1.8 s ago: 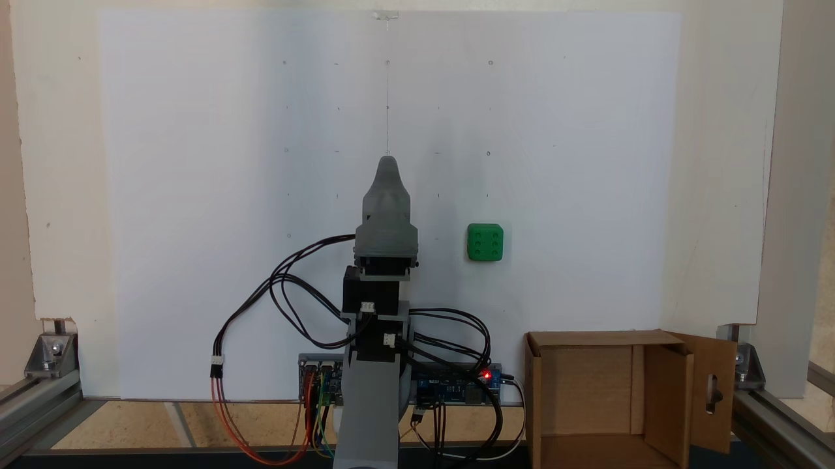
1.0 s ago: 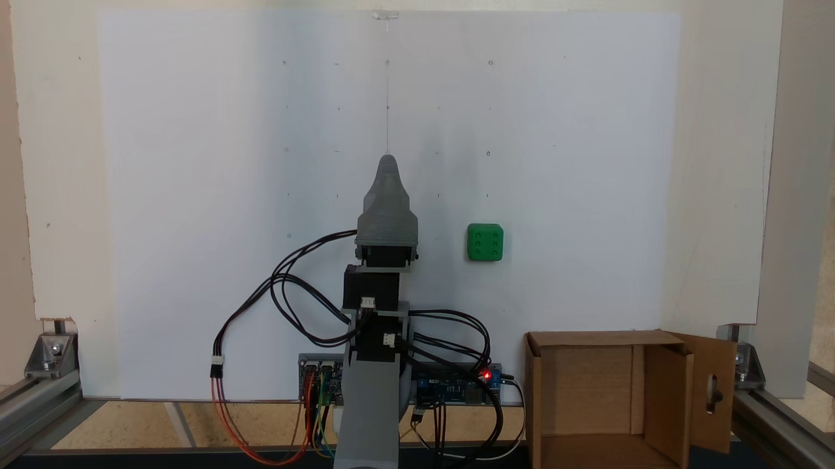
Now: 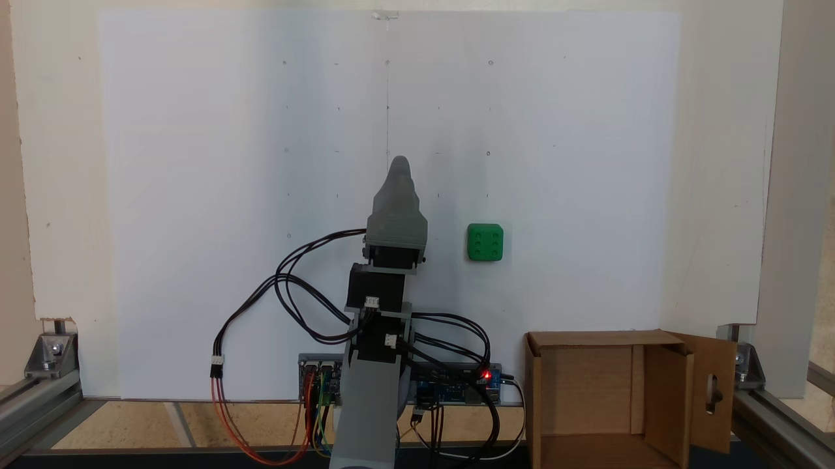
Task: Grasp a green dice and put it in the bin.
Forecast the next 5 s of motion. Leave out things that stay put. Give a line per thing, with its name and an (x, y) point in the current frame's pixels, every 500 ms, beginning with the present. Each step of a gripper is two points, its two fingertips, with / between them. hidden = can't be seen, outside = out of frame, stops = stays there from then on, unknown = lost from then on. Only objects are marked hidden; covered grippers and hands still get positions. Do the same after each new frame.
grey robot gripper: (401, 156)/(401, 159) (401, 156)/(401, 159) (419, 135)/(418, 140) (452, 140)/(449, 147) (489, 190)/(484, 204) (488, 227)/(485, 255) (462, 233)/(470, 275) (473, 226)/(475, 274) (481, 216)/(479, 270) (489, 209)/(486, 268) (486, 208)/(484, 265)

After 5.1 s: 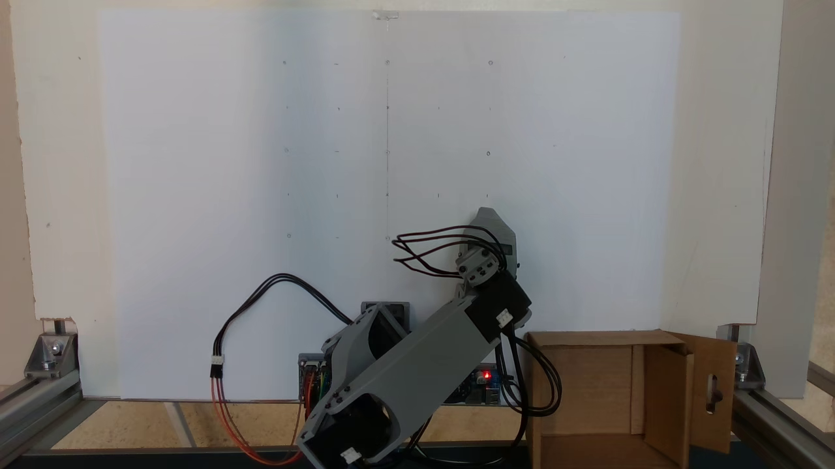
green dice: hidden hidden (485, 242) (485, 242) hidden hidden hidden hidden (614, 396) (609, 404) (612, 406)
grey robot gripper: (485, 208)/(483, 264) (492, 205)/(487, 263) (497, 203)/(490, 261) (498, 204)/(492, 261) (493, 205)/(489, 261) (490, 218)/(487, 261) (539, 275)/(524, 308) (601, 343)/(571, 367) (635, 389)/(594, 406) (666, 391)/(598, 405) (656, 334)/(570, 349)

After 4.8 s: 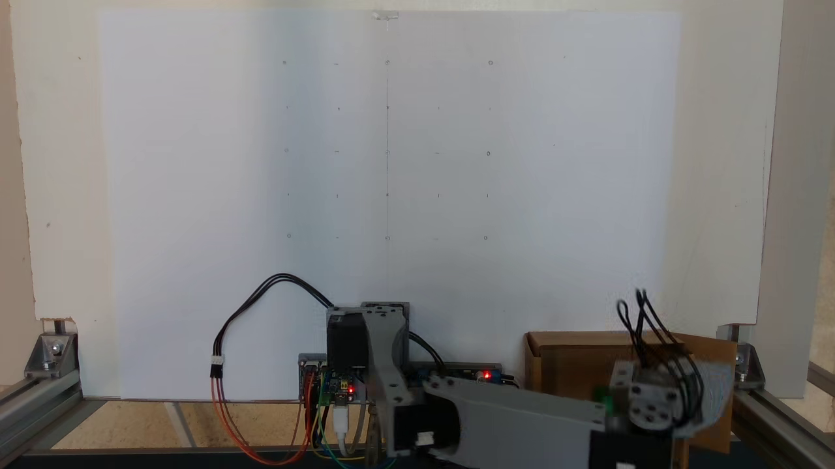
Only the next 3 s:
grey robot gripper: (719, 380)/(613, 397) (562, 264)/(505, 277) (405, 147)/(396, 157) (396, 140)/(396, 146) (390, 159)/(400, 156) (384, 173)/(397, 157) (380, 184)/(395, 156)

